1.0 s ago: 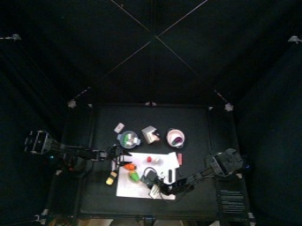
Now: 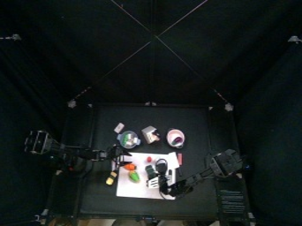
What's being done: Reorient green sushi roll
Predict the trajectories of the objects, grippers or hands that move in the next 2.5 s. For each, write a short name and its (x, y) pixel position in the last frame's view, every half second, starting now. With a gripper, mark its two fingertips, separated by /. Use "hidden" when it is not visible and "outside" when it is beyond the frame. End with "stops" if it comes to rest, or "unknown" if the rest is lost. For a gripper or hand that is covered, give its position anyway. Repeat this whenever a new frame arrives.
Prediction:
green sushi roll: (151, 172) (151, 175) (150, 178) stops
robot's right gripper: (147, 177)/(154, 175) (147, 181)/(155, 181) stops

